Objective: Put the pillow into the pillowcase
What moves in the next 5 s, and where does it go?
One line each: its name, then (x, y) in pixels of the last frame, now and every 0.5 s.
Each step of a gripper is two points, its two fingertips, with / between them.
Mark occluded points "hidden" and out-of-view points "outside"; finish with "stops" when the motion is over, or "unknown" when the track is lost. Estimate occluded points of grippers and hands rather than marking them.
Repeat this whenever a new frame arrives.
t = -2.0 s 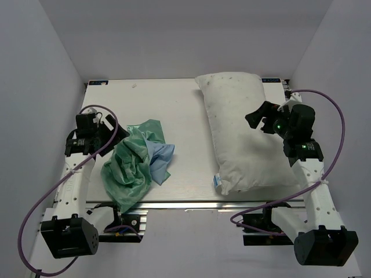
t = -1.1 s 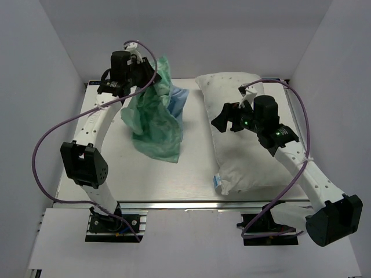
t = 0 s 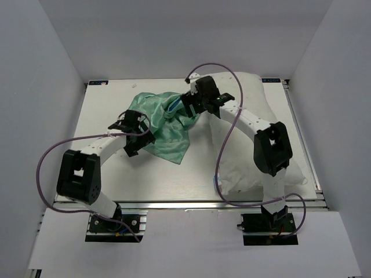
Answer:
green and blue pillowcase: (164, 120) (164, 114) (161, 91) (158, 91) (167, 104) (163, 120) (148, 153) (135, 154) (136, 155) (139, 155) (144, 155)
robot's left gripper: (138, 153)/(153, 143) (147, 138)/(147, 138) (124, 85)/(124, 85) (81, 49)/(81, 49) (62, 71)/(62, 71) (85, 52)/(85, 52) (94, 107)/(105, 94) (96, 112)/(109, 98) (105, 131)/(118, 119) (80, 136)/(92, 122) (99, 143)/(111, 132)
robot's right gripper: (187, 111)/(201, 104) (185, 100)/(185, 100) (200, 62)/(200, 62) (244, 34)/(244, 34) (272, 44)/(272, 44) (220, 30)/(220, 30) (171, 101)/(184, 95) (160, 108)/(175, 95) (157, 160)/(167, 149) (172, 154)/(172, 154) (185, 154)/(185, 154)

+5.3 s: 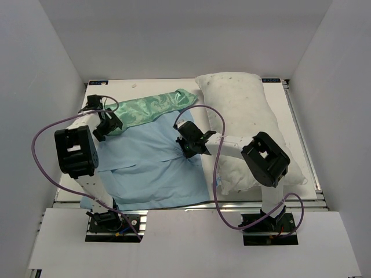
green and blue pillowcase: (146, 155) (147, 155) (147, 155) (148, 155) (149, 155) (149, 153) (150, 152) (152, 152) (152, 152) (153, 150) (152, 146)
robot's left gripper: (106, 139)/(119, 129) (99, 130)/(114, 119) (129, 121)/(146, 125) (121, 121)/(137, 126) (121, 124)/(123, 124) (106, 78)/(118, 77) (102, 92)/(118, 88) (108, 117)/(125, 109) (116, 130)/(131, 122) (113, 124)/(126, 115) (116, 165)/(127, 151)
robot's right gripper: (185, 155)/(185, 155) (186, 156)/(186, 156) (187, 157)/(187, 157) (188, 157)/(188, 157) (189, 157)/(189, 157) (188, 157)/(188, 157) (190, 159)/(191, 159) (188, 165)/(202, 156) (179, 154)/(193, 147) (178, 142)/(193, 136) (167, 114)/(179, 107)

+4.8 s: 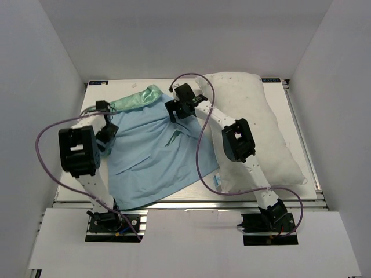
green and blue pillowcase: (154, 145) (150, 148) (146, 149) (141, 142) (139, 138) (141, 139) (142, 139) stops
white pillow: (249, 137) (249, 137) (249, 137) (249, 137) (249, 137) (249, 137) (249, 137) (250, 137) (251, 136) (261, 128) (265, 127)
robot's left gripper: (103, 152)/(113, 138) (113, 149)/(126, 134) (124, 120)/(138, 110) (100, 132)/(112, 121) (90, 145)/(99, 132) (99, 119)/(112, 106) (132, 121)/(148, 112) (131, 121)/(147, 112) (132, 116)/(149, 108) (133, 116)/(149, 109) (132, 113)/(149, 106)
robot's right gripper: (172, 121)/(185, 115) (167, 109)/(179, 100) (176, 173)/(190, 165) (178, 155)/(193, 149) (183, 116)/(197, 111) (176, 123)/(189, 115) (180, 163)/(194, 156) (191, 169)/(205, 161) (197, 162)/(212, 157) (251, 151)/(269, 157) (243, 124)/(260, 124)

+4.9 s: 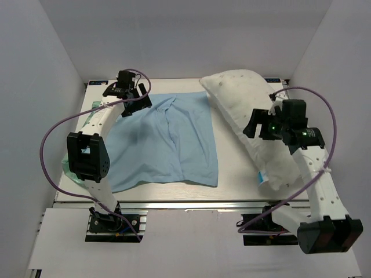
green and blue pillowcase: (144, 141) (144, 141) (144, 141) (144, 141) (144, 141) (144, 141) (143, 142) (142, 143) (140, 144) (136, 146) (133, 147)
white pillow: (265, 127) (265, 129) (265, 128) (264, 131) (262, 134) (261, 137) (257, 140) (247, 142) (237, 140) (229, 144) (224, 148)
robot's left gripper: (132, 114)/(149, 107) (134, 115)/(150, 109) (137, 116)/(153, 110) (155, 120)/(170, 116) (157, 116)/(166, 114) (160, 115)/(161, 115) (159, 106)/(159, 106) (158, 101)/(158, 101) (161, 98)/(161, 98) (157, 100)/(157, 100) (148, 108)/(148, 108)
robot's right gripper: (244, 131)/(261, 132) (242, 76)/(257, 83) (232, 97)/(235, 98) (239, 95)/(239, 95) (243, 101)/(243, 101) (245, 107)/(245, 107) (230, 112)/(230, 112) (217, 105)/(217, 105) (193, 116)/(193, 116) (184, 130)/(184, 130) (172, 149)/(179, 139)

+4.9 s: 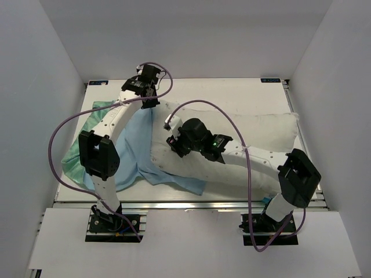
white pillow: (224, 148) (223, 144) (223, 144) (224, 148) (222, 149) (215, 148) (215, 144) (214, 140) stops
robot's left gripper: (150, 106)/(150, 106) (144, 108)/(144, 108) (143, 108)/(143, 108) (144, 104)/(144, 104) (146, 102)/(146, 102) (152, 98)/(152, 98) (161, 115)/(161, 115) (157, 122)/(174, 118) (136, 146)/(153, 139) (145, 153)/(153, 149) (149, 145)/(149, 145)
robot's right gripper: (172, 149)/(177, 141) (173, 121)/(187, 108) (168, 106)/(179, 99) (175, 111)/(175, 111) (168, 124)/(168, 124) (156, 127)/(156, 127) (165, 102)/(165, 102) (170, 98)/(178, 98) (179, 101)/(193, 93) (175, 150)/(183, 133) (172, 137)/(172, 137)

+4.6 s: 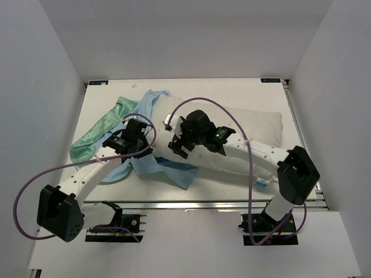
green and blue pillowcase: (136, 142) (136, 141) (137, 140) (137, 139) (135, 141) (134, 142) (134, 142) (135, 141) (141, 134) (142, 132) (143, 128)
white pillow: (214, 139) (212, 139) (211, 139) (209, 139) (209, 140) (209, 140) (209, 140) (210, 144) (218, 153) (213, 156) (206, 156)
robot's left gripper: (147, 152)/(150, 151) (153, 141)/(153, 141) (174, 146)/(174, 146) (161, 135)/(176, 131) (136, 97)/(154, 89) (140, 104)/(156, 102) (143, 103)/(149, 103) (152, 97)/(152, 97) (165, 81)/(165, 81) (167, 83)/(167, 83) (172, 85)/(172, 85)
robot's right gripper: (173, 151)/(180, 135) (170, 131)/(170, 131) (165, 127)/(165, 127) (178, 119)/(195, 114) (184, 90)/(198, 83) (179, 104)/(191, 97) (180, 107)/(186, 103) (181, 110)/(181, 110) (175, 122)/(175, 122) (167, 131)/(167, 131) (156, 122)/(156, 122)

